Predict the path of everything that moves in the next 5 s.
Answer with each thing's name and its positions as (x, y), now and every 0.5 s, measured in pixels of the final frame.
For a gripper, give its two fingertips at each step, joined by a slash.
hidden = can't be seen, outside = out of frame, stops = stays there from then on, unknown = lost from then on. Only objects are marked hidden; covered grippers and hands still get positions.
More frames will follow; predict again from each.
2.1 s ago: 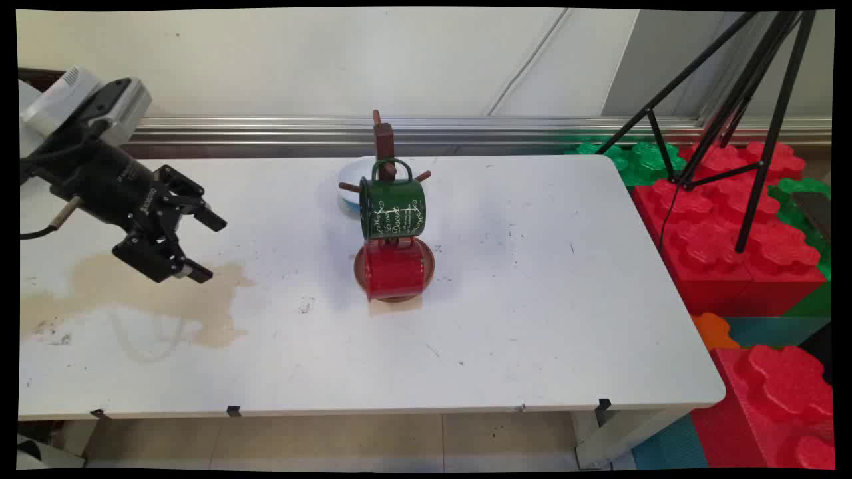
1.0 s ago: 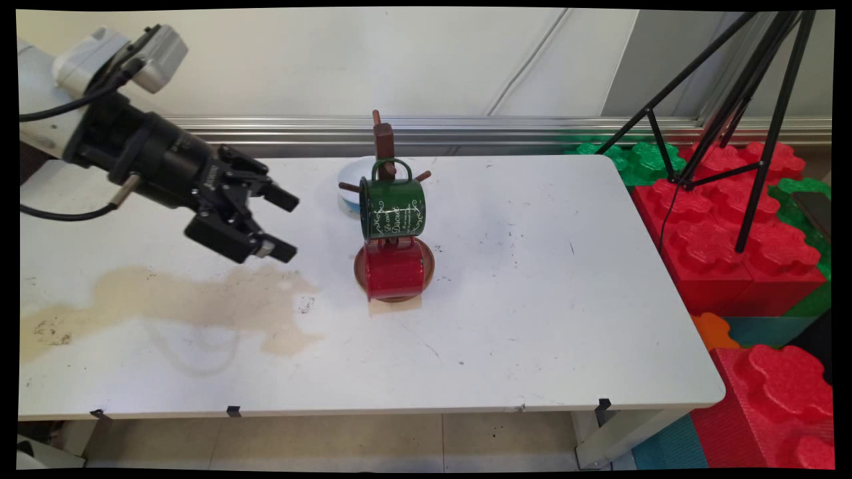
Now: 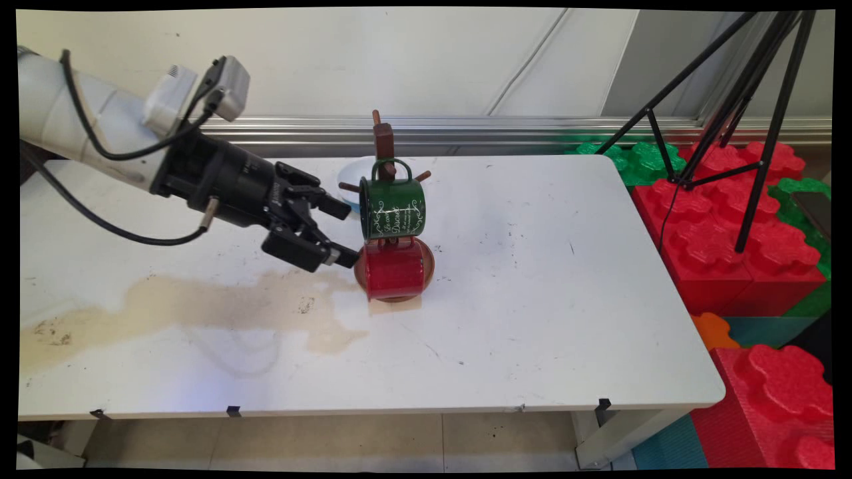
black two-finger gripper: (349, 213)/(358, 261) (364, 213)/(375, 259) (375, 212)/(386, 257) (382, 212)/(393, 255) (391, 218)/(399, 248) (396, 225)/(400, 238) (396, 226)/(397, 233) (394, 226)/(395, 232) (388, 224)/(389, 231) (381, 224)/(381, 231) (379, 230)/(378, 237)

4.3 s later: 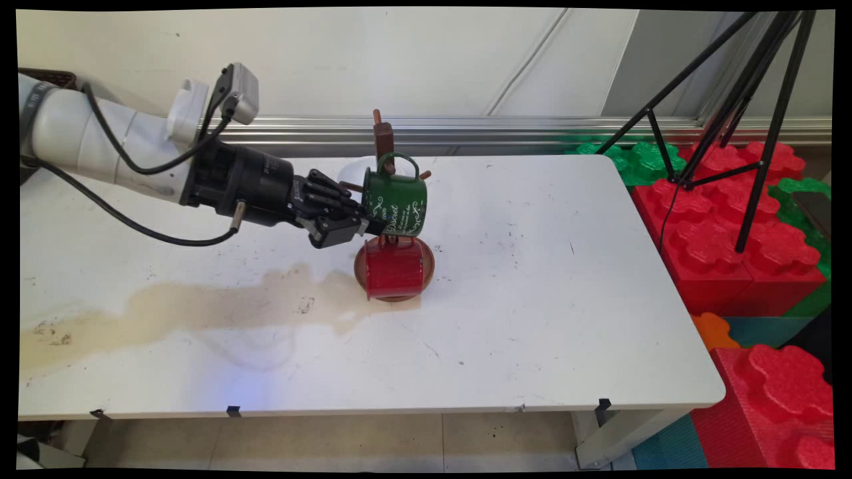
green mug with white lettering: (395, 200) (394, 208) (392, 216) (384, 229) (360, 243) (333, 257) (306, 271) (284, 251) (269, 235) (266, 226) (263, 227)
black two-finger gripper: (382, 222)/(382, 229) (380, 228)/(379, 235) (377, 233)/(376, 241) (369, 245)/(367, 253) (346, 259)/(343, 266) (319, 272)/(315, 280) (292, 286)/(288, 294) (271, 265)/(267, 272) (258, 248)/(254, 254) (257, 239)/(253, 245) (256, 239)/(252, 246)

